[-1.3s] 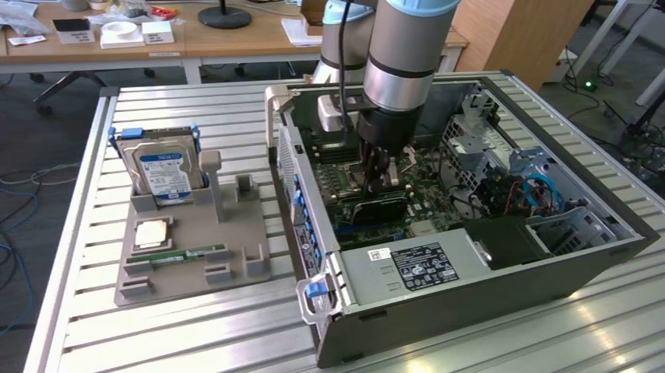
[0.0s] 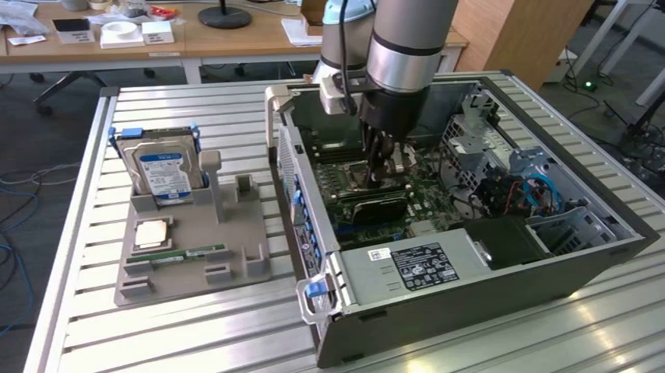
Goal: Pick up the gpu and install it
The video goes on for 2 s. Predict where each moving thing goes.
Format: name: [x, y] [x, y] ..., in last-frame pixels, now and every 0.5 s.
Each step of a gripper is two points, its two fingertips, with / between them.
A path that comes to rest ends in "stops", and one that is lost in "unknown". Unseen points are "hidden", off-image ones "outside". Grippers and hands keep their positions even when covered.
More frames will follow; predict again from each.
gripper: [369, 187]/[369, 187] [370, 182]/[371, 182] [372, 177]/[372, 177] [374, 171]/[374, 171] [375, 166]/[375, 166]

